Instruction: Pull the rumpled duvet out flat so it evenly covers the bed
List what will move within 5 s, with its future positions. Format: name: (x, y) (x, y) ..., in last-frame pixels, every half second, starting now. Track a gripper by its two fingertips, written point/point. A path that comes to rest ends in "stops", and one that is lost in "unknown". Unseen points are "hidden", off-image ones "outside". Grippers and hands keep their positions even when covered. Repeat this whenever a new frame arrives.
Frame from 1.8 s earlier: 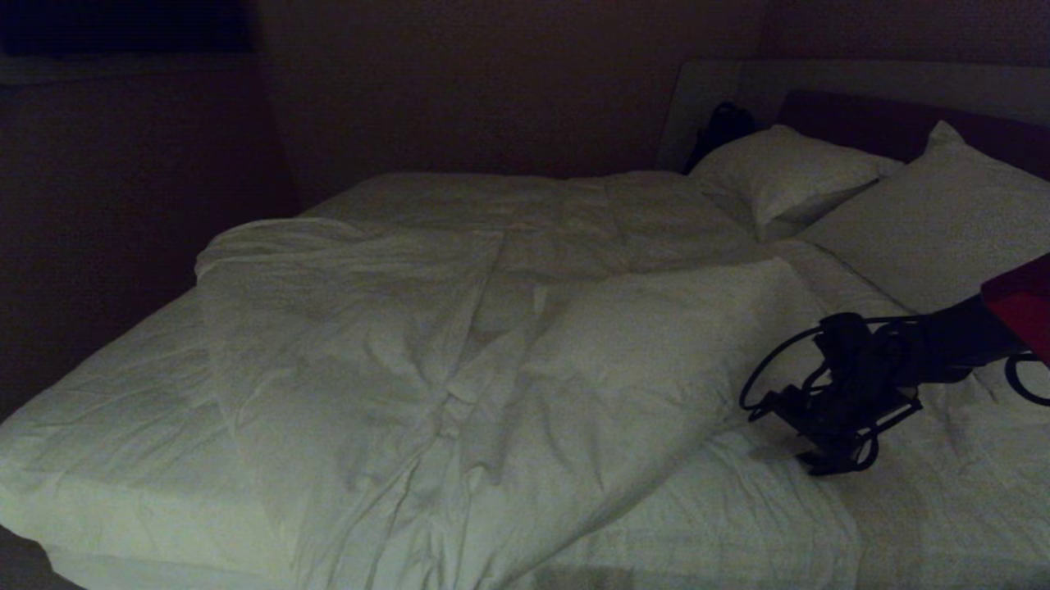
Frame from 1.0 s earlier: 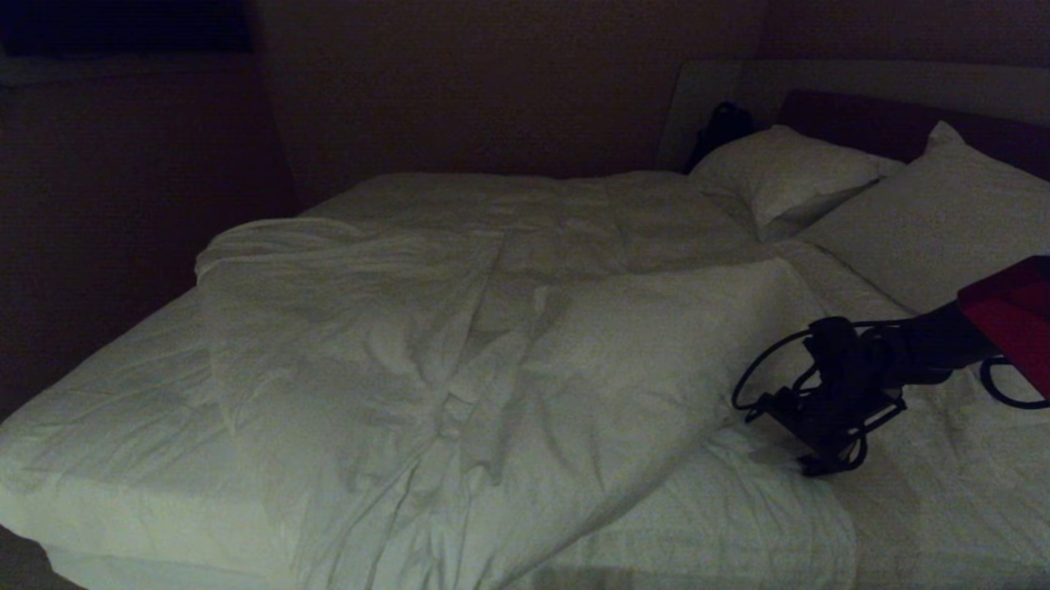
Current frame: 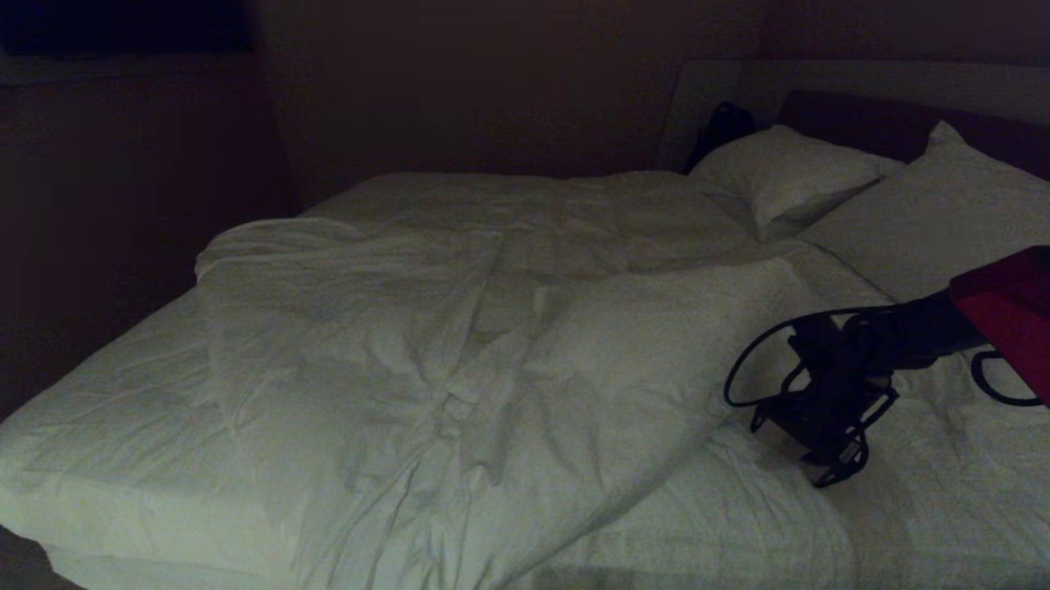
robot's right gripper: (747, 424)/(807, 473) (745, 430)/(807, 478) (744, 425)/(803, 473) (749, 429)/(807, 477) (754, 433)/(806, 476) (772, 449)/(786, 461) (773, 451)/(784, 460) (778, 443)/(788, 452) (789, 429)/(800, 439) (816, 437)/(828, 447) (875, 473)/(890, 485)

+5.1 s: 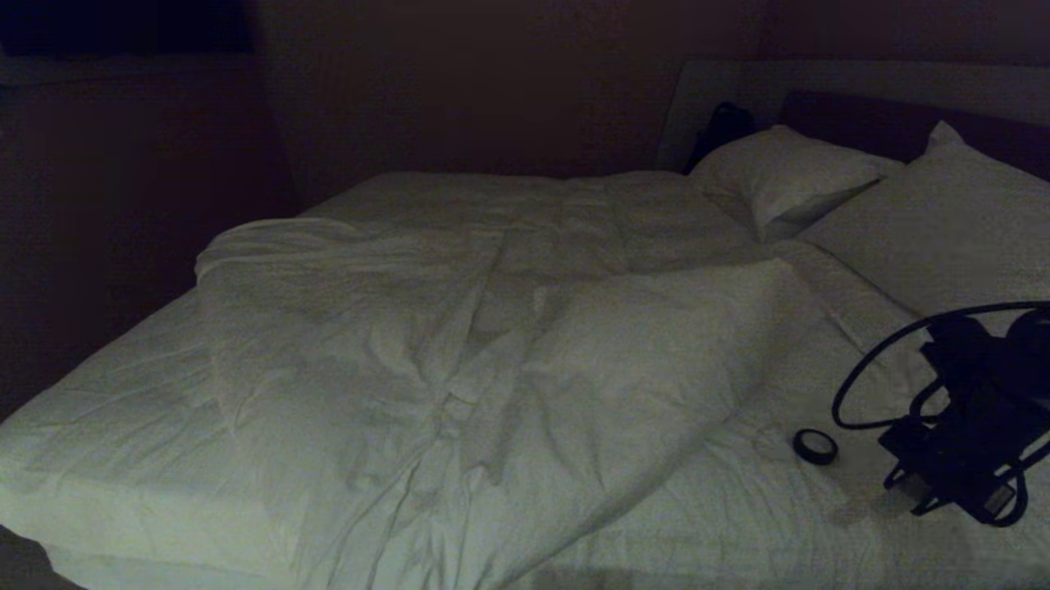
robot's right gripper: (883, 482)/(898, 495) (933, 513)/(949, 526) (989, 520)/(1003, 534) (1026, 541)/(1039, 555) outside outside outside outside outside stops

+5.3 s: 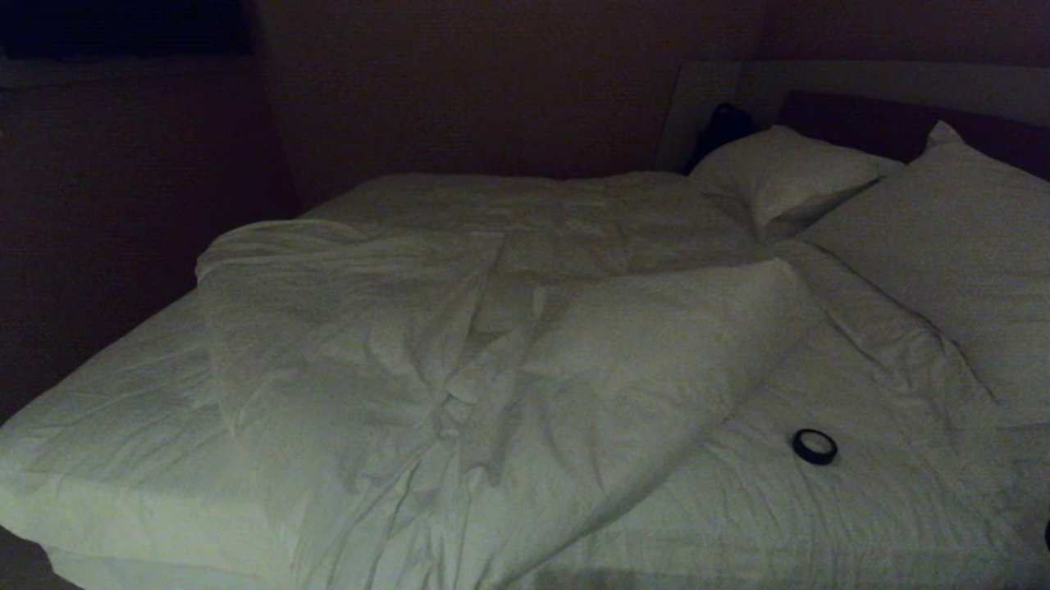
robot's right gripper: outside outside outside outside outside outside outside outside (1019, 463)/(1019, 463) (945, 397)/(945, 398) (893, 410)/(893, 410)

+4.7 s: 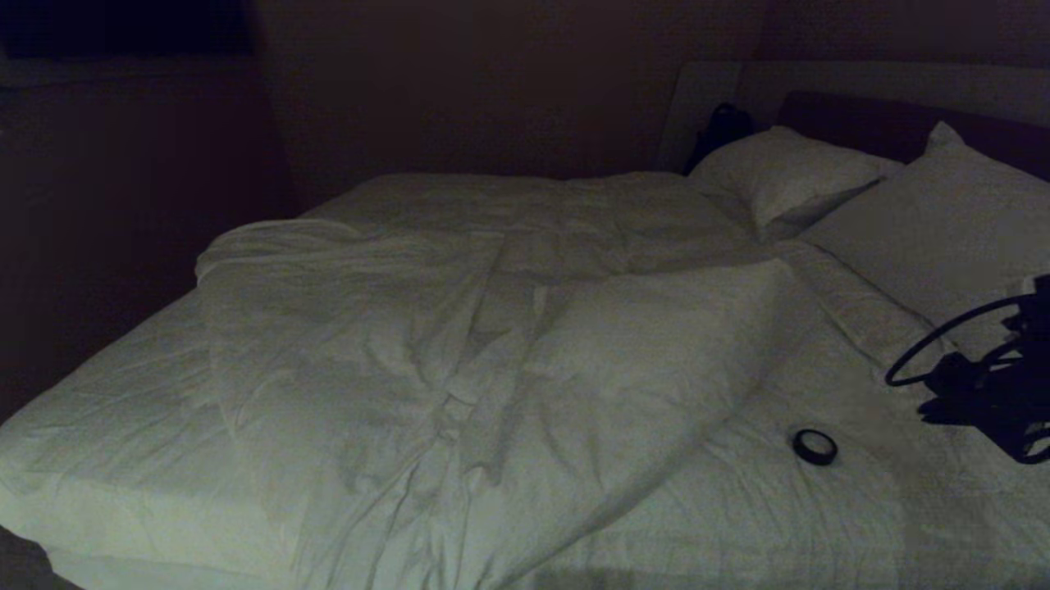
robot's right gripper: (914, 406)/(914, 406) (874, 414)/(874, 414) (846, 423)/(846, 423) (824, 420)/(824, 420) (810, 415)/(810, 415) (801, 411)/(801, 411) (790, 410)/(819, 429) (791, 410)/(842, 441) (785, 415)/(843, 450) (779, 414)/(838, 450) (777, 419)/(838, 454)

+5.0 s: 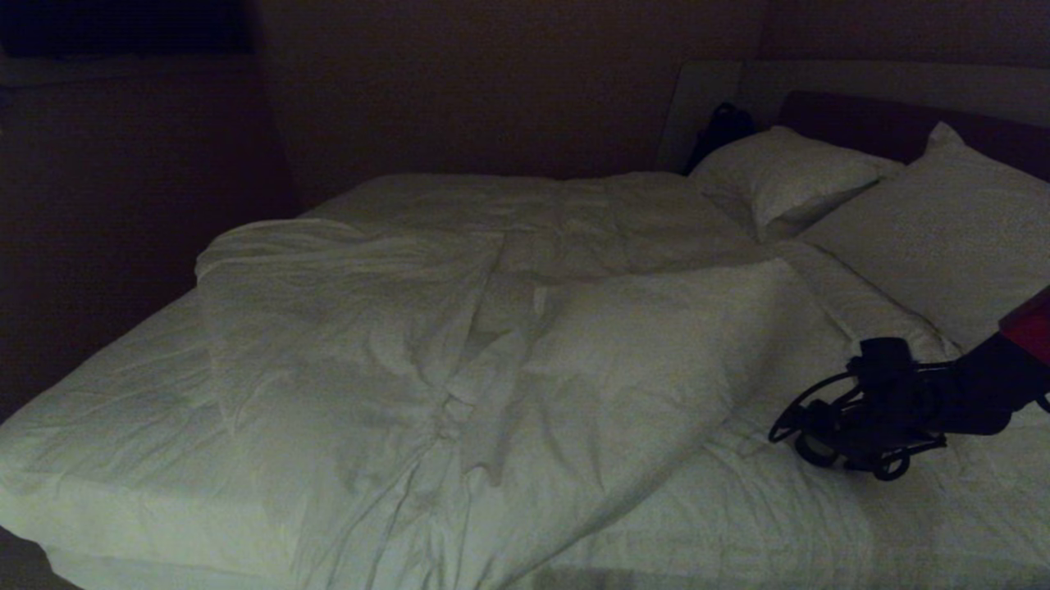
black tape roll: (815, 447) (817, 449) (818, 449) (820, 450) (821, 452) (823, 452) (825, 447) (829, 442) (838, 438) (851, 436) (863, 435)
robot's right gripper: (777, 419)/(838, 454) (779, 422)/(841, 457) (779, 423)/(840, 458) (781, 427)/(837, 458) (793, 435)/(824, 452) (793, 434)/(824, 451) (797, 427)/(828, 445) (801, 423)/(832, 440) (809, 415)/(840, 434) (819, 410)/(852, 429) (834, 412)/(869, 431)

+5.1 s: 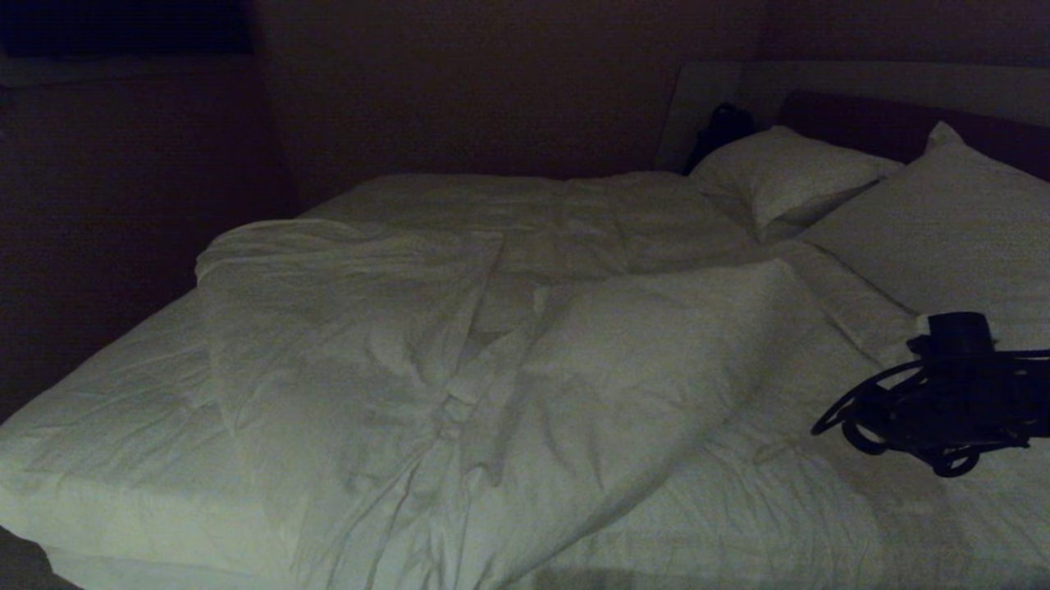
black tape roll: (865, 434) (875, 444) (887, 454) (906, 469) (925, 484) (937, 496) (947, 505) (954, 513) (961, 519) (972, 525) (979, 529)
robot's right gripper: (835, 412)/(870, 431) (848, 420)/(884, 440) (854, 430)/(891, 451) (876, 454)/(914, 477) (891, 461)/(930, 487) (902, 470)/(941, 496) (911, 480)/(950, 507) (918, 487)/(957, 516) (924, 491)/(964, 521) (933, 497)/(973, 527) (948, 503)/(988, 535)

